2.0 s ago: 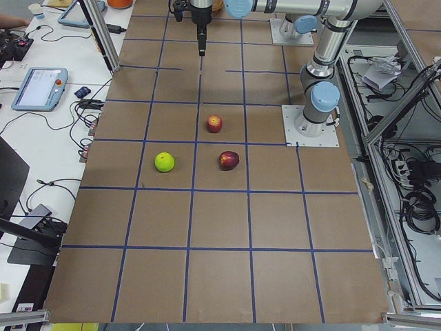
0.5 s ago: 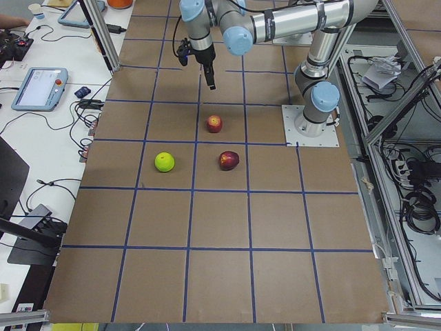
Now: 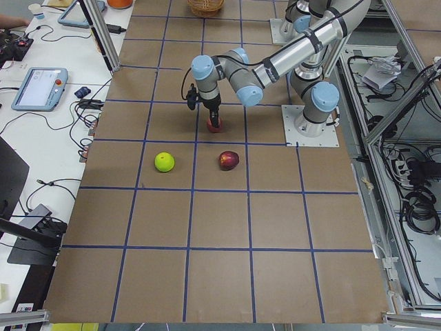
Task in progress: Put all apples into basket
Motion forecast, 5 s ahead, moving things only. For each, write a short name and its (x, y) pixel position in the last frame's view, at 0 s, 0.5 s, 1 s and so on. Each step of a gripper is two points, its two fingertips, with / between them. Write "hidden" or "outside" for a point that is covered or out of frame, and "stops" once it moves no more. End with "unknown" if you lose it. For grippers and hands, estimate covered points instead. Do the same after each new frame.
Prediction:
red-yellow apple: (214, 124) (214, 124) (214, 124) (214, 123) (209, 100) (204, 76) (200, 62) (198, 66) (198, 66) hidden hidden
robot's left gripper: (217, 126)/(217, 111) (217, 130)/(216, 114) (217, 130)/(216, 114) (214, 133)/(213, 118) (211, 117)/(209, 104) (204, 73)/(200, 62) (201, 69)/(199, 58) (195, 72)/(192, 59) (191, 96)/(190, 83) (209, 129)/(207, 114) (228, 158)/(226, 141)
robot's right gripper: outside outside outside outside outside outside outside (211, 1)/outside (198, 26)/(198, 17) (194, 59)/(196, 50) (197, 72)/(199, 62)

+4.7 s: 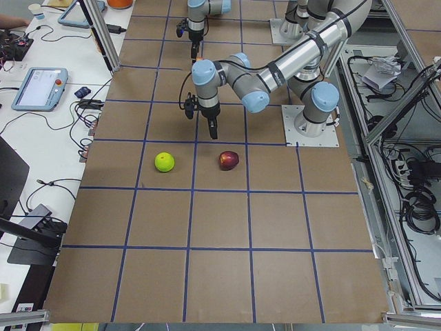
red-yellow apple: hidden hidden hidden (194, 13) hidden (199, 1) (199, 1) (199, 1) hidden hidden hidden
dark red apple: (229, 160) (229, 160) (229, 160) (228, 158) (224, 151) (211, 123) (196, 79) (195, 65) stops
robot's left gripper: (219, 144)/(218, 128) (230, 163)/(228, 145) (226, 166)/(223, 149) (226, 168)/(224, 151) (226, 166)/(224, 151) (205, 131)/(205, 117) (193, 87)/(191, 74) (192, 73)/(190, 60) (192, 73)/(190, 60) (180, 84)/(180, 69) (172, 128)/(174, 111)
robot's right gripper: (195, 66)/(197, 57) (198, 72)/(199, 63) (196, 53)/(196, 44) (194, 12)/(193, 5) outside outside outside outside (198, 10)/(195, 3) (194, 33)/(194, 25) (190, 58)/(192, 48)

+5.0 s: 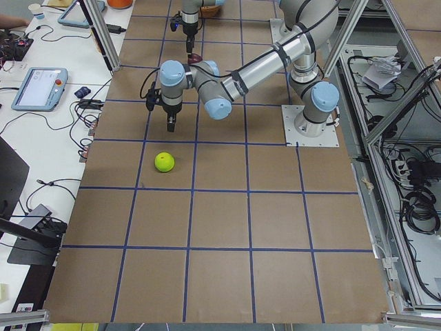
dark red apple: (195, 62) (195, 62) (195, 62) (196, 49) (197, 33) (198, 17) hidden hidden hidden hidden hidden
green apple: (164, 162) (164, 162) (164, 162) (165, 161) (166, 159) (167, 157) (173, 129) (181, 97) (189, 65) (193, 64) (198, 66)
robot's left gripper: (172, 127)/(174, 111) (162, 163)/(167, 146) (155, 170)/(161, 153) (158, 168)/(163, 151) (164, 169)/(168, 152) (166, 167)/(170, 151) (168, 132)/(170, 117) (177, 84)/(177, 72) (189, 68)/(188, 57) (196, 71)/(194, 59) (183, 65)/(181, 51)
robot's right gripper: (190, 58)/(192, 48) (189, 63)/(191, 52) (190, 65)/(193, 54) (193, 70)/(197, 59) (193, 60)/(195, 51) (198, 24)/(197, 15) (203, 3)/outside (205, 0)/outside (206, 2)/outside (204, 21)/(204, 13) (201, 41)/(202, 32)

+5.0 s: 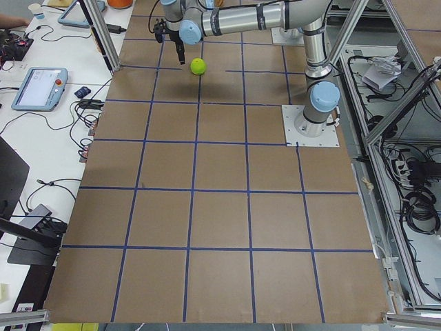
green apple: (198, 66) (198, 66) (198, 66) (197, 59) (197, 51) hidden hidden hidden hidden hidden hidden
robot's left gripper: (183, 65)/(181, 51) (190, 55)/(189, 40) (204, 44)/(202, 30) (209, 51)/(207, 36) (212, 54)/(210, 41) (208, 55)/(205, 42) (209, 52)/(206, 37) (209, 53)/(206, 39) stops
robot's right gripper: (201, 41)/(202, 32) (198, 60)/(201, 50) (196, 69)/(198, 59) (195, 73)/(197, 63) (195, 56)/(196, 47) (196, 18)/(195, 10) outside outside outside outside outside

